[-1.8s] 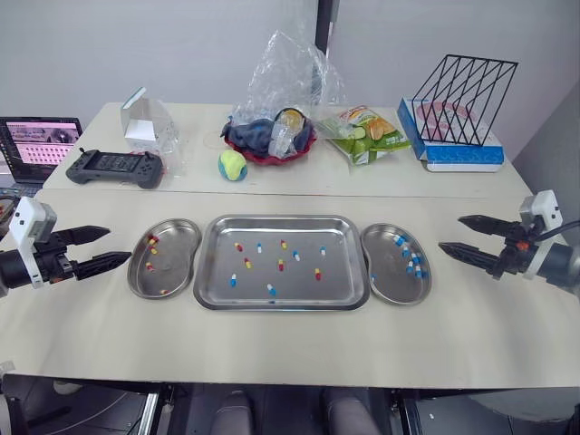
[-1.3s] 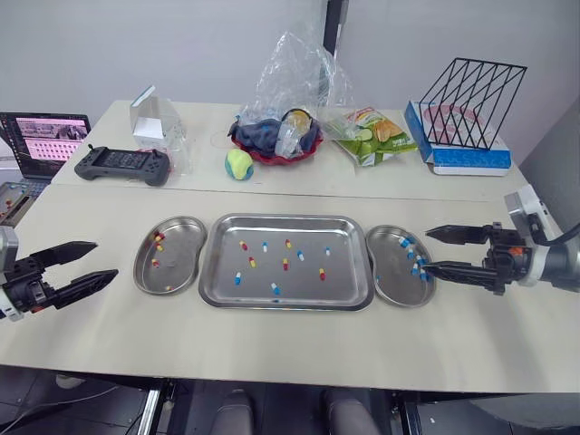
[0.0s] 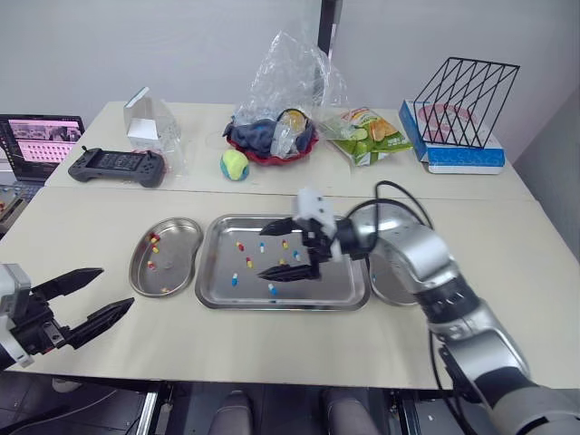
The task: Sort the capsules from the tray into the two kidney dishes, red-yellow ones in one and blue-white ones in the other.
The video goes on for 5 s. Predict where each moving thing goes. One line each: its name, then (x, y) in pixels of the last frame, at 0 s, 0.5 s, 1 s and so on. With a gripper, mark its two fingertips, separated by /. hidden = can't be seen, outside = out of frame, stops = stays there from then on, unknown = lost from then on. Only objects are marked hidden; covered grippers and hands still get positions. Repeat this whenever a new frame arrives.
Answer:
blue-white capsule: (235, 280) (231, 281) (229, 281) (229, 281) (229, 281) (229, 282) hidden hidden hidden hidden (377, 264)
left gripper: (104, 269)/(135, 298) (106, 269)/(138, 298) (109, 268)/(141, 298) (111, 268)/(142, 298) (112, 268)/(143, 298) (117, 266)/(147, 297) (129, 259)/(156, 290) (141, 252)/(165, 283) (137, 250)/(160, 280) (108, 257)/(133, 283) (79, 264)/(107, 285)
right gripper: (258, 233)/(256, 275) (233, 249)/(232, 288) (219, 262)/(218, 297) (221, 270)/(220, 293) (223, 275)/(223, 286) (233, 272)/(233, 281) (277, 253)/(277, 260) (322, 233)/(322, 238) (373, 217)/(369, 225) (432, 208)/(418, 223) (492, 199)/(467, 221)

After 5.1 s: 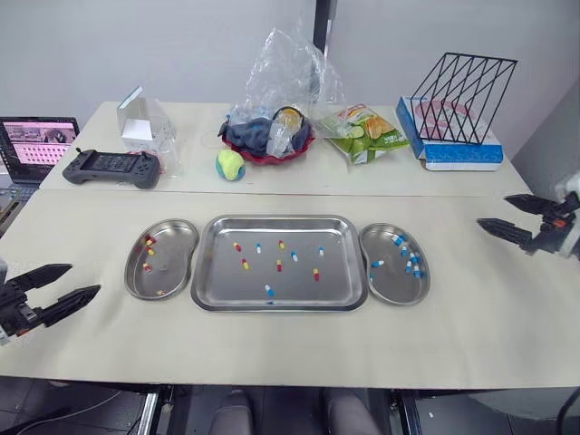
red-yellow capsule: (245, 264) (244, 264) (248, 262) (249, 262) (252, 262) (252, 263) (251, 263) (253, 259) (210, 242) (181, 256) (180, 271)
left gripper: (73, 266)/(101, 285) (70, 265)/(99, 286) (88, 246)/(114, 266) (166, 198)/(186, 228) (245, 220)/(245, 256) (248, 236)/(248, 262) (252, 252)/(251, 268) (254, 256)/(252, 264) (210, 240)/(209, 246) (178, 245)/(179, 257) (151, 233)/(162, 255)
right gripper: (504, 198)/(477, 220) (492, 223)/(465, 242) (470, 230)/(452, 252) (449, 236)/(433, 267) (452, 255)/(429, 284) (456, 258)/(431, 287) (459, 261)/(432, 290) (458, 261)/(432, 290) (443, 251)/(421, 280) (424, 240)/(408, 271) (420, 238)/(405, 269)

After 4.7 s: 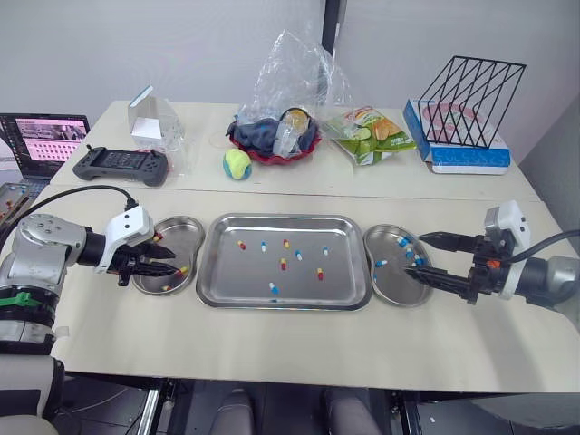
left gripper: (177, 256)/(179, 270) (133, 217)/(150, 245) (76, 235)/(104, 254) (54, 240)/(87, 256) (59, 230)/(90, 248) (114, 217)/(135, 241) (201, 206)/(207, 238) (242, 221)/(241, 256) (249, 232)/(247, 257) (249, 239)/(248, 253) (241, 242)/(241, 247)
right gripper: (418, 237)/(403, 269) (422, 238)/(407, 268) (456, 233)/(433, 255) (462, 231)/(438, 249) (458, 235)/(433, 251) (452, 240)/(427, 259) (442, 245)/(419, 272) (440, 247)/(416, 275) (442, 247)/(416, 275) stops

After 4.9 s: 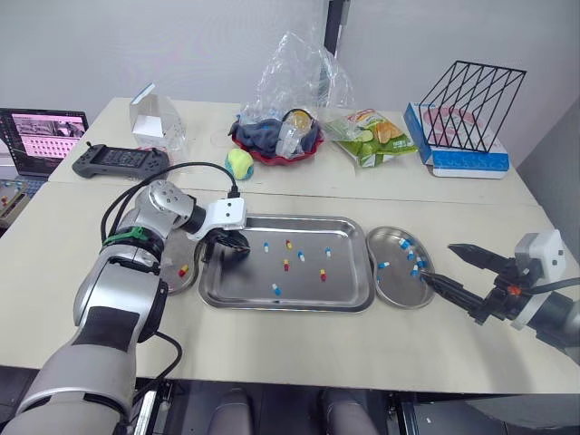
red-yellow capsule: (246, 247) (206, 232) (174, 221) (171, 232) (167, 240) (166, 240) (165, 241) (161, 242) stops
left gripper: (249, 245)/(249, 250) (210, 229)/(209, 234) (166, 217)/(169, 224) (102, 220)/(124, 236) (52, 226)/(88, 249) (55, 243)/(91, 262) (62, 255)/(97, 272) (84, 259)/(113, 281) (103, 263)/(130, 289) (107, 265)/(134, 291) (111, 264)/(137, 291)
right gripper: (447, 246)/(420, 273) (434, 241)/(409, 267) (422, 236)/(400, 262) (413, 231)/(395, 259) (408, 227)/(392, 257) (417, 228)/(400, 257) (415, 222)/(397, 250) (360, 219)/(347, 252) (281, 239)/(274, 278) (257, 254)/(246, 291) (255, 250)/(244, 279)

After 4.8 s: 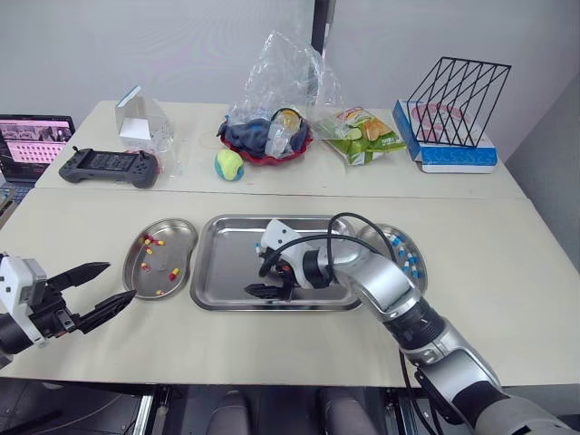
blue-white capsule: (258, 247) (256, 248) (255, 249) (254, 250) (253, 250) hidden hidden hidden (374, 259) stops
left gripper: (111, 264)/(137, 291) (111, 264)/(137, 291) (110, 263)/(137, 289) (109, 260)/(136, 286) (111, 258)/(137, 284) (116, 256)/(139, 283) (120, 255)/(141, 281) (130, 254)/(150, 281) (134, 252)/(152, 280) (118, 247)/(139, 274) (113, 248)/(135, 274)
right gripper: (258, 255)/(244, 289) (249, 243)/(244, 263) (246, 243)/(243, 256) (243, 245)/(242, 255) (262, 247)/(262, 254) (313, 247)/(313, 254) (363, 248)/(363, 253) (383, 252)/(383, 256) (425, 227)/(407, 256) (517, 222)/(483, 241) (493, 217)/(463, 238)

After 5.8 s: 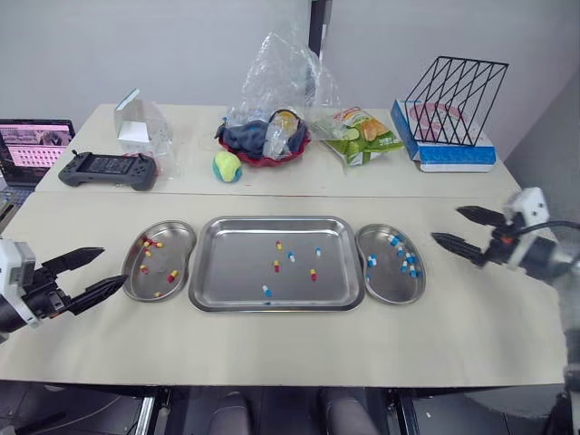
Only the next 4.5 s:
blue-white capsule: (266, 291) hidden hidden hidden hidden hidden hidden hidden (383, 258) (385, 258)
left gripper: (105, 249)/(129, 275) (106, 252)/(130, 279) (108, 255)/(131, 283) (109, 258)/(131, 286) (105, 255)/(130, 284) (104, 256)/(130, 284) (106, 249)/(131, 278) (123, 243)/(146, 269) (126, 242)/(148, 269) (114, 246)/(139, 270)
right gripper: (455, 209)/(430, 234) (391, 228)/(372, 253) (328, 247)/(313, 273) (265, 266)/(255, 293) (266, 280)/(263, 290) (266, 282)/(266, 287) (303, 237)/(303, 242) (384, 244)/(383, 249) (399, 231)/(381, 255) (449, 223)/(428, 242)

